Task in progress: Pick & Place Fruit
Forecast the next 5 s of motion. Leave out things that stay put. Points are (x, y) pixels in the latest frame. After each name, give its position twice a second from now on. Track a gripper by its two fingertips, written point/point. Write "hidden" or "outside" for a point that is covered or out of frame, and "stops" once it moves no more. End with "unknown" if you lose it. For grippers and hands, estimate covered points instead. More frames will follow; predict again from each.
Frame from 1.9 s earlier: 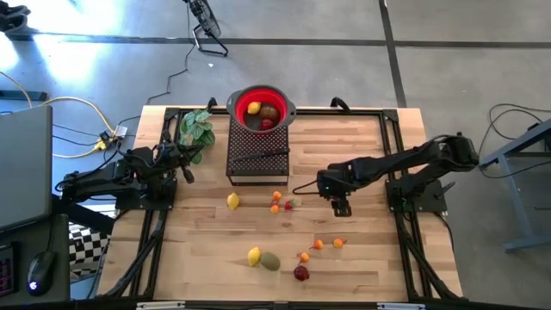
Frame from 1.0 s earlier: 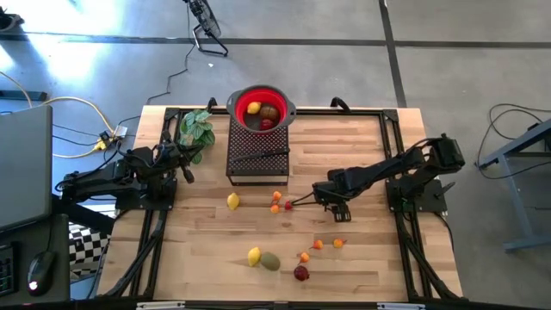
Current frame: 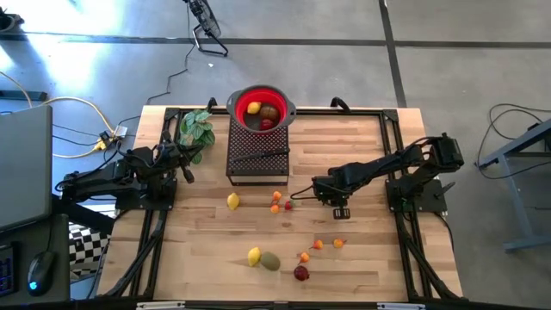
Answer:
small orange-red cherry: hidden hidden hidden hidden hidden (315, 175) hidden hidden hidden (275, 119) (275, 119)
robot's right gripper: (335, 201)/(335, 198) (335, 201)/(335, 201) (333, 201)/(333, 201) (326, 194)/(326, 194) (317, 183)/(317, 183) (304, 166)/(304, 166) (292, 136)/(292, 136) (271, 118)/(271, 118) (266, 100)/(266, 100) (268, 104)/(272, 96) (295, 124)/(297, 116)

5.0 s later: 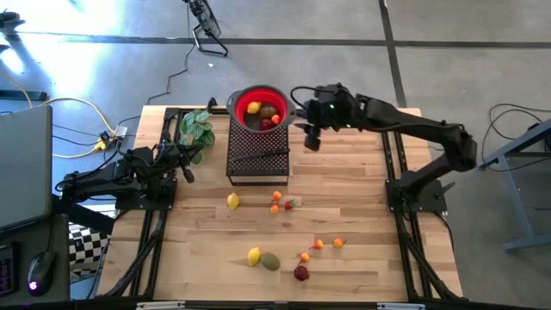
robot's right gripper: (295, 124)/(297, 116) (298, 157)/(298, 157) (303, 184)/(303, 184) (311, 209)/(311, 209) (302, 210)/(302, 210) (300, 200)/(300, 200) (297, 206)/(299, 196) (295, 207)/(296, 195) (293, 203)/(294, 192) (294, 206)/(294, 195) (294, 203)/(294, 197)

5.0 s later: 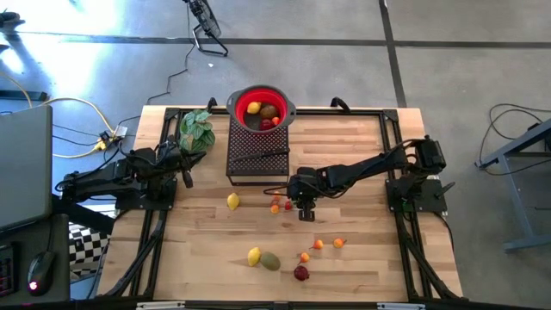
red strawberry: (289, 205) (289, 205) (289, 204) (287, 202) (284, 202) (277, 196) (269, 171) (263, 135) (257, 119) (251, 122) (252, 123)
robot's right gripper: (294, 203)/(294, 197) (293, 202)/(293, 198) (293, 200)/(293, 200) (294, 201)/(294, 201) (293, 200)/(293, 200) (286, 194)/(286, 194) (276, 173)/(276, 173) (274, 135)/(274, 135) (266, 119)/(266, 119) (270, 102)/(270, 102) (270, 116)/(270, 116)

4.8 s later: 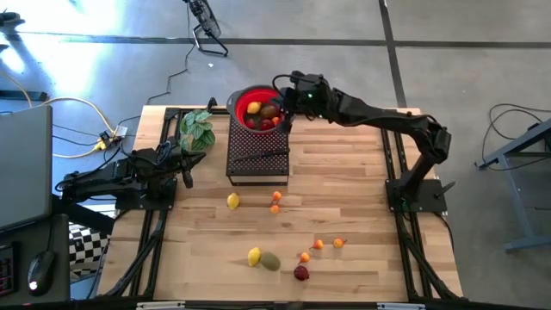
robot's left gripper: (206, 154)/(206, 154) (206, 154)/(206, 154) (206, 154)/(206, 154) (206, 154)/(206, 154) (207, 155)/(207, 155) (207, 156)/(207, 156) (207, 156)/(207, 156) (207, 152)/(207, 152) (207, 152)/(207, 152) (214, 152)/(214, 152) (228, 173)/(228, 173)
robot's right gripper: (270, 101)/(270, 101) (274, 148)/(274, 148) (275, 180)/(275, 180) (285, 194)/(285, 194) (287, 199)/(287, 199) (284, 200)/(284, 200) (297, 189)/(297, 189) (308, 186)/(308, 186) (322, 184)/(322, 184) (325, 184)/(325, 184) (326, 177)/(326, 177)

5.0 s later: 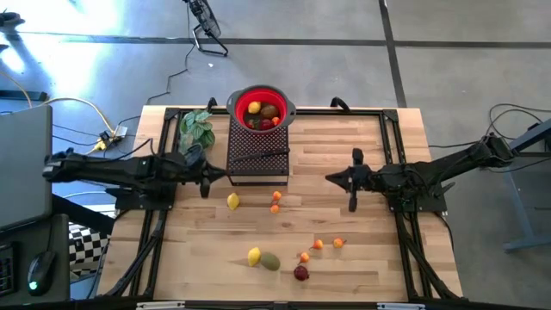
robot's left gripper: (228, 173)/(228, 173) (228, 182)/(228, 182) (228, 188)/(228, 188) (228, 191)/(228, 191) (225, 185)/(230, 192) (224, 189)/(232, 202) (223, 192)/(232, 204) (223, 191)/(232, 203) (224, 190)/(233, 202) stops

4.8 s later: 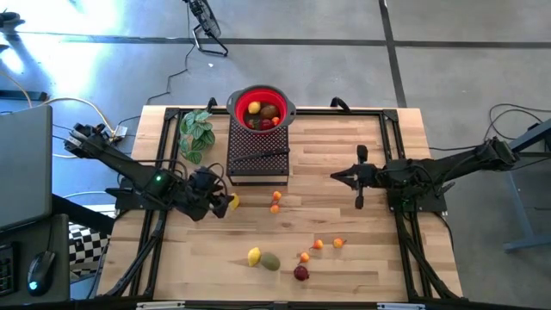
robot's left gripper: (224, 188)/(234, 198) (224, 194)/(236, 203) (224, 197)/(238, 205) (225, 198)/(239, 204) stops

